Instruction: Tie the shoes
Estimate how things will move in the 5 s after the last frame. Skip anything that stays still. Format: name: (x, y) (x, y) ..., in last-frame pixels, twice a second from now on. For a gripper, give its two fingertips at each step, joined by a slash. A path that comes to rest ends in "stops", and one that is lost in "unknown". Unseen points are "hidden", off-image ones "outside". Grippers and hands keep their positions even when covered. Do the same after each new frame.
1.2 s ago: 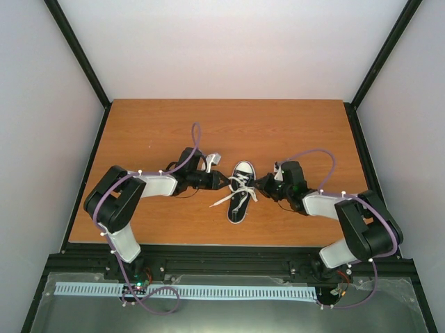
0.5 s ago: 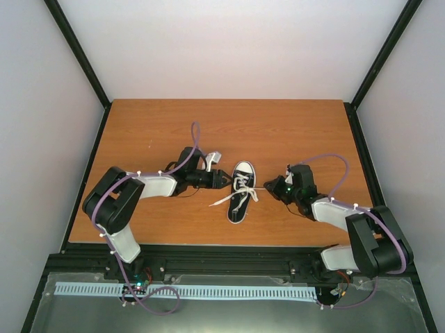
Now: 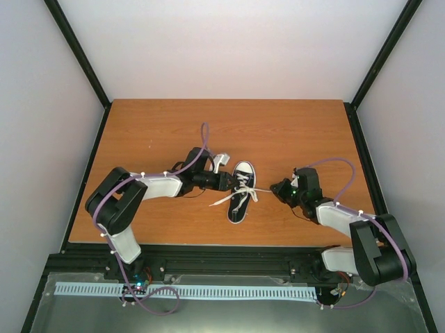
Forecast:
robot's left gripper: (236, 183)/(240, 184) (236, 186)/(240, 186) (235, 189)/(240, 189) (233, 188)/(242, 189) (233, 189)/(239, 189) (235, 190)/(240, 189) (238, 188)/(238, 188) (233, 183)/(233, 183) (225, 182)/(225, 182) (222, 183)/(222, 183) (219, 182)/(221, 182)
robot's right gripper: (271, 187)/(272, 187) (275, 187)/(275, 187) (275, 187)/(275, 187) (273, 184)/(279, 191) (261, 190)/(272, 195) (251, 200)/(260, 201) (253, 199)/(253, 199) (258, 202)/(258, 202) (260, 203)/(260, 203) stops

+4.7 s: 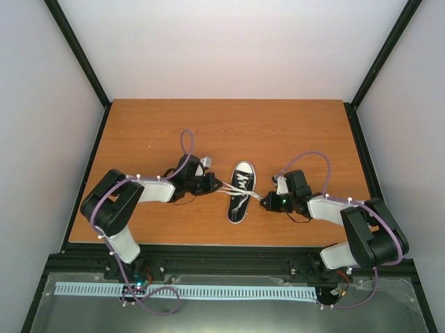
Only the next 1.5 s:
robot's left gripper: (221, 184)/(221, 184) (209, 180)/(223, 177) (207, 157)/(226, 159) (121, 160)/(138, 146)
robot's right gripper: (262, 203)/(262, 203) (252, 204)/(264, 204) (253, 167)/(273, 165) (311, 149)/(333, 158)

